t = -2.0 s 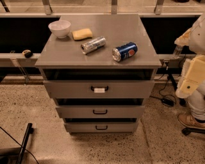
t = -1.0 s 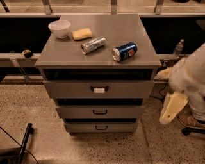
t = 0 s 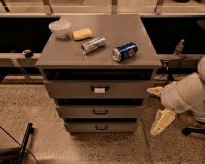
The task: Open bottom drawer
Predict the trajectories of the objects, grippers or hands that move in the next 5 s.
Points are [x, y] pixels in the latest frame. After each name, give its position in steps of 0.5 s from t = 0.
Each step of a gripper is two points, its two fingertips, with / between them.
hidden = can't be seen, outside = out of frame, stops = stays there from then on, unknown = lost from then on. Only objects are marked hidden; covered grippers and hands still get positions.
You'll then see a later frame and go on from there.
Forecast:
robot gripper: [147, 90]/[153, 134] [142, 94]/[144, 135] [139, 95]/[139, 135] [126, 104]/[127, 141] [119, 109]/[121, 145] [117, 113]/[119, 146] [114, 116]/[117, 148] [114, 117]/[117, 148] [119, 119]/[122, 150] [121, 121]/[126, 150] [120, 122]/[125, 150]

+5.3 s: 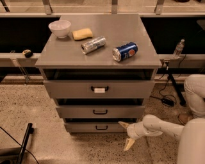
gray drawer with black handle: [101, 126] [101, 126] [101, 126] [101, 126] [101, 126] [101, 127] [101, 129] [101, 132] [101, 135] [101, 136] [101, 137]
robot gripper: [119, 122]/[124, 150] [117, 122]/[123, 149] [118, 121]/[123, 147] [118, 118]/[121, 143] [117, 119]/[119, 139] [115, 122]/[117, 136] [116, 127]/[117, 139] [117, 134]/[119, 148] [118, 140]/[122, 157] [118, 139]/[123, 155] [116, 134]/[120, 148]

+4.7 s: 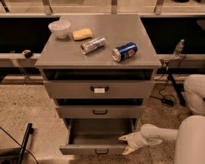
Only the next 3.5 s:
gray drawer with black handle: [101, 137] [101, 137] [101, 137] [101, 137] [101, 138] [101, 139] [101, 143] [101, 143]
robot gripper: [119, 139]/[123, 154] [115, 133]/[118, 144] [115, 134]/[116, 138] [116, 136]/[116, 137] [118, 140]/[119, 142] [121, 145]/[121, 146] [125, 151]/[126, 152] [126, 151]/[127, 153]

